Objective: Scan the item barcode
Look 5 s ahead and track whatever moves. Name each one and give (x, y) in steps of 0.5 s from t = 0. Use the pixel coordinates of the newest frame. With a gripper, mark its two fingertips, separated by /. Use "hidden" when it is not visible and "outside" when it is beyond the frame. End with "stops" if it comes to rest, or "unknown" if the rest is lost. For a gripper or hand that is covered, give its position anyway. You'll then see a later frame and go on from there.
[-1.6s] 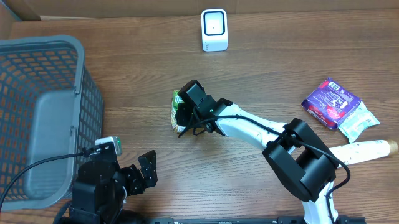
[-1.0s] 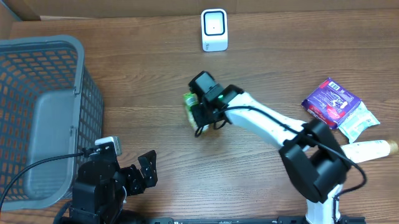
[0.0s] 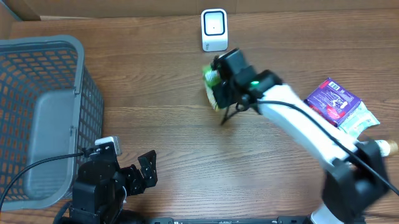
green snack pouch: (213, 88) (220, 92) (227, 96) (218, 103) (216, 104) (216, 104) (215, 104) (214, 97) (212, 85) (211, 72) (216, 61)
right gripper: (216, 103)/(219, 96) (219, 105)/(225, 99) (221, 108)/(231, 101) (209, 116)/(228, 110) (209, 117)/(224, 111) (209, 119)/(222, 113) (208, 120)/(219, 115) (211, 113)/(219, 108) (215, 100)/(219, 96) (218, 88)/(219, 85) (221, 77)/(222, 74)

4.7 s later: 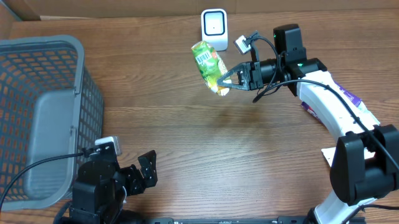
green snack pouch: (211, 68) (219, 56) (228, 44) (234, 17) hidden (223, 13) (216, 21) (209, 29) (248, 26) (313, 46) (346, 91)
right gripper: (218, 84)/(219, 81) (223, 73)/(224, 69) (229, 62)/(230, 57) (234, 41)/(234, 35) (228, 24)/(234, 21) (227, 21)/(234, 20) (215, 32)/(222, 28) (203, 42)/(209, 37) (247, 44)/(250, 38) (312, 64)/(313, 58) (336, 101)/(340, 94)

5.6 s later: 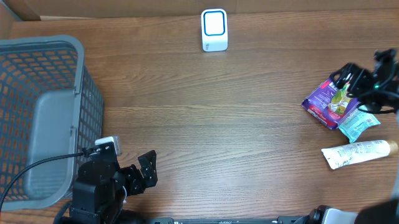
left gripper: (115, 145)/(154, 151) (115, 145)/(154, 151) (115, 145)/(154, 151) (115, 145)/(154, 151) (115, 145)/(154, 151) (115, 145)/(154, 151) (115, 145)/(154, 151) (115, 145)/(154, 151) (109, 138)/(149, 139) (101, 129)/(143, 124) (98, 127)/(142, 126)
right gripper: (332, 77)/(348, 93) (339, 123)/(334, 98) (334, 145)/(329, 118) (329, 142)/(324, 113) (302, 116)/(333, 107) (293, 121)/(331, 117) (293, 124)/(330, 121) stops

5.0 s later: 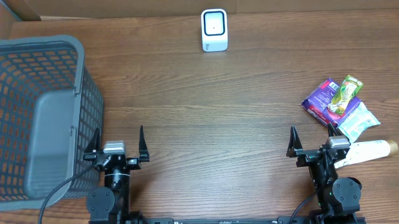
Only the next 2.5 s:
left gripper: (98, 127)/(142, 126) (108, 130)/(149, 130) stops

